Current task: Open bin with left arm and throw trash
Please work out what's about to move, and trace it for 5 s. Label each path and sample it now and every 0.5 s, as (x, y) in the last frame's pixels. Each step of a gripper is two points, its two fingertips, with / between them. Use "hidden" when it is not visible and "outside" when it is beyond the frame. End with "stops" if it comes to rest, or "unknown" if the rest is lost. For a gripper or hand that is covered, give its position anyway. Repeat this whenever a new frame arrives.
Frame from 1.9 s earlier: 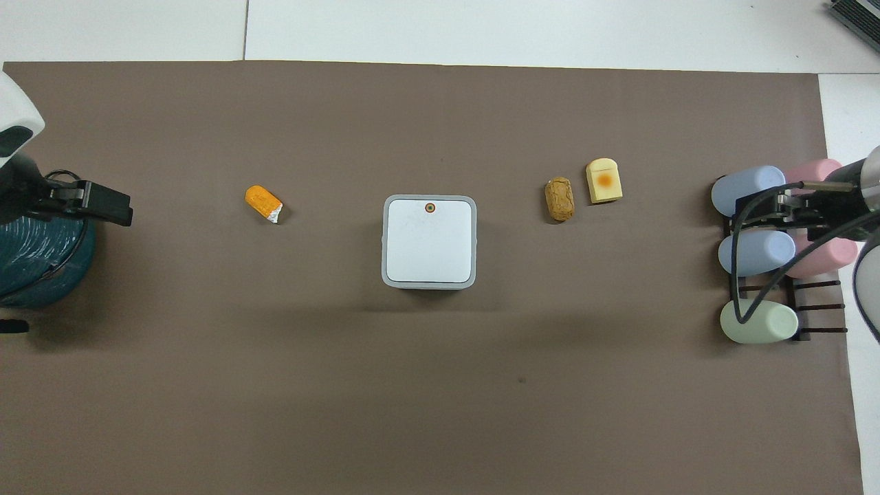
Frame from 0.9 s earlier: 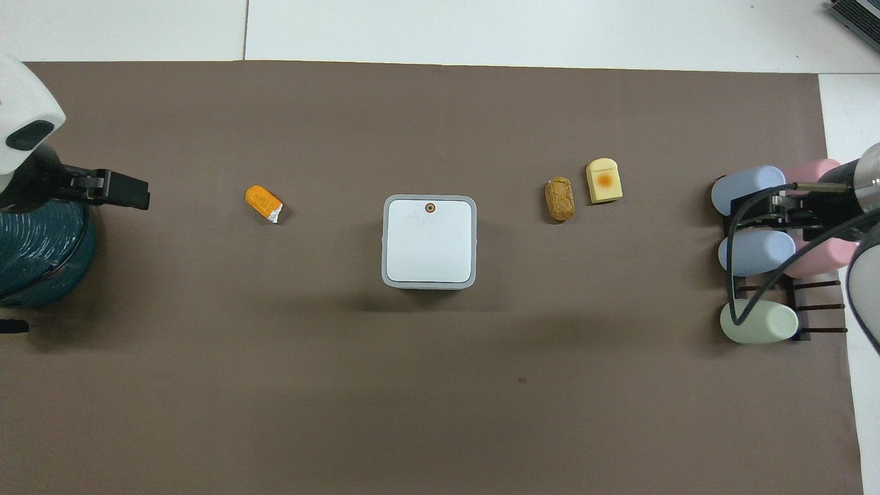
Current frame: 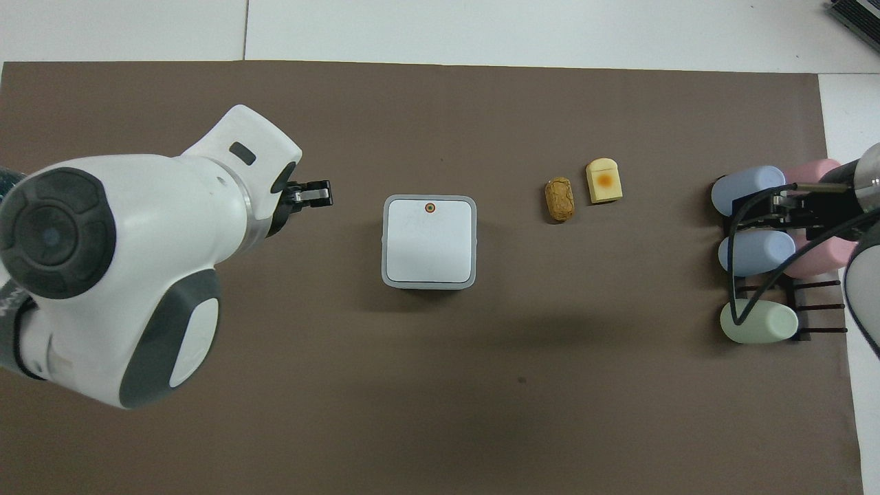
white bin lid: (429, 241) (429, 241) (429, 241) (429, 241) (429, 241) (429, 241) (429, 258) (429, 271) stops
pale yellow bread piece: (604, 180) (604, 180) (604, 180) (604, 180) (603, 180) (607, 168) (609, 153) (557, 158) (469, 188) (444, 211) (432, 216)
robot's left gripper: (332, 185)/(317, 188) (385, 162)/(371, 166) (410, 172)/(398, 176) (444, 205)/(431, 208) (453, 218)/(440, 221) (423, 208)/(409, 211) (301, 163)/(288, 168) (268, 175)/(245, 187) (278, 161)/(245, 195) (286, 179)/(257, 214) (284, 190)/(269, 207)
robot's right gripper: (808, 231)/(736, 224) (767, 193)/(701, 188) (678, 165)/(625, 163) (644, 170)/(597, 171) (614, 181)/(585, 183) (609, 171)/(603, 171) (612, 148)/(608, 148) (513, 169)/(509, 168) (470, 195)/(465, 194) (451, 214)/(447, 212) (459, 226)/(426, 215)

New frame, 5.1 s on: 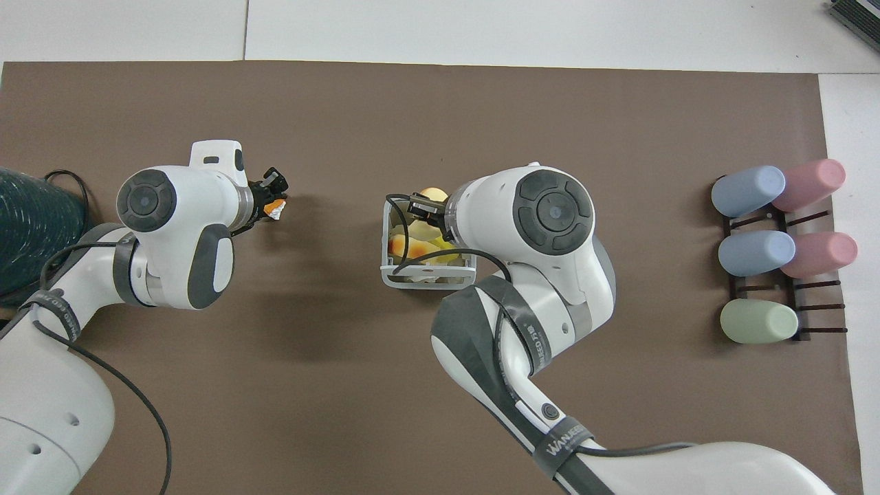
orange food piece with white tip: (268, 203) (267, 166) (274, 153) (373, 168) hidden hidden (406, 223) stops
pale yellow bread piece: (429, 214) (445, 242) (445, 242) (446, 242) (451, 251) stops
brown textured food piece: hidden hidden hidden (560, 198) (560, 198) (560, 198) (561, 192) (542, 178) (483, 184) (430, 205) (424, 212)
robot's left gripper: (286, 186)/(272, 200) (280, 149)/(265, 165) (333, 138)/(316, 153) (437, 197)/(418, 211) (454, 252)/(433, 263) (429, 205)/(382, 236) (301, 153)/(248, 188) (102, 150)/(25, 159) (113, 178)/(37, 179) (117, 173)/(40, 173) (127, 180)/(52, 179)
robot's right gripper: (468, 223)/(422, 207) (466, 227)/(415, 208) (529, 189)/(477, 177) (578, 176)/(528, 175) (585, 183)/(538, 192) (586, 186)/(541, 195) (571, 190)/(551, 194) (574, 164)/(552, 167) (489, 182)/(466, 186) (446, 201)/(423, 205) (465, 198)/(412, 205)

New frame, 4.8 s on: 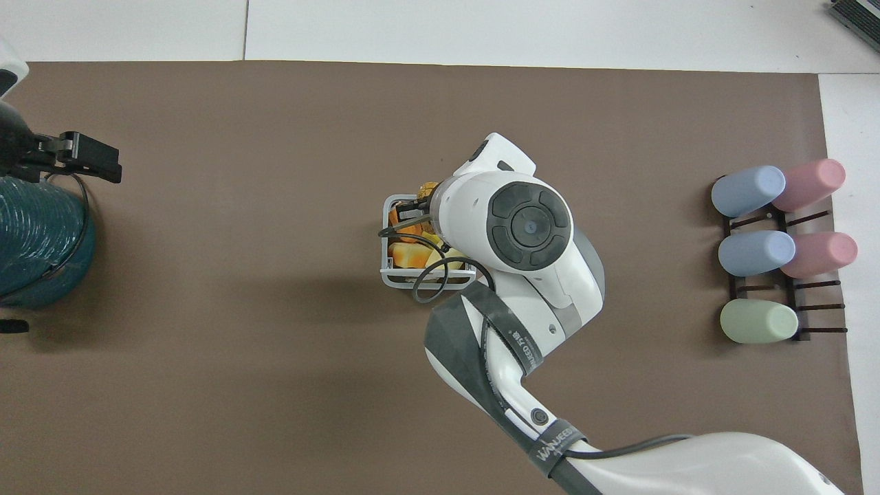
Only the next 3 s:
brown textured food piece: (430, 205) (416, 221) (411, 227) stops
robot's left gripper: (126, 178)/(51, 177) (126, 178)/(51, 177) (123, 167)/(47, 166) (120, 164)/(44, 163) (119, 162)/(43, 162) (127, 162)/(51, 161) (131, 162)/(56, 160)
robot's right gripper: (457, 201)/(411, 208) (515, 175)/(459, 176) (616, 153)/(557, 143) (676, 156)/(615, 144) (776, 182)/(705, 173) (810, 222)/(735, 210) (818, 228)/(743, 214)

